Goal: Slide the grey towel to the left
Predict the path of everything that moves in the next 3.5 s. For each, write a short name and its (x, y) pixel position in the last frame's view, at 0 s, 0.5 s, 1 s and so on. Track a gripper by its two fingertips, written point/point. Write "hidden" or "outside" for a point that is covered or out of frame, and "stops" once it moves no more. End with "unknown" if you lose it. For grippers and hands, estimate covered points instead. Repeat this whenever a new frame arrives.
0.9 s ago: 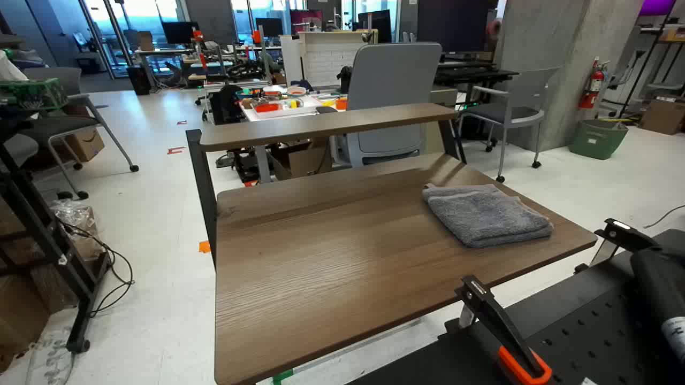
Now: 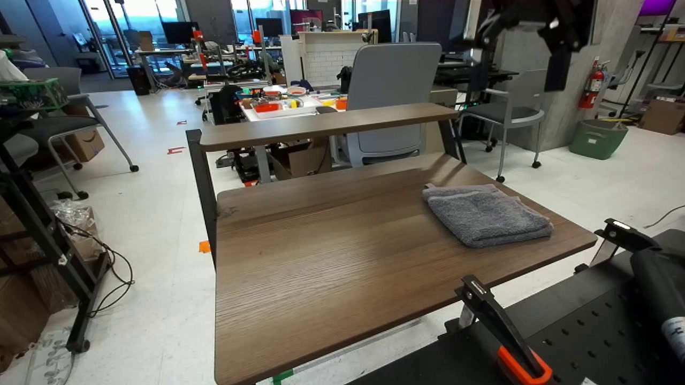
folded grey towel: (487, 214) (487, 214) (487, 214) (487, 214) (469, 215) (421, 220) (371, 224) (354, 225)
gripper: (554, 94)/(485, 95) (564, 151)/(500, 153) (556, 174)/(501, 174) (524, 193)/(476, 191) (488, 210)/(444, 210) (435, 214)/(393, 216) (383, 219)/(342, 224) (369, 206)/(327, 214)

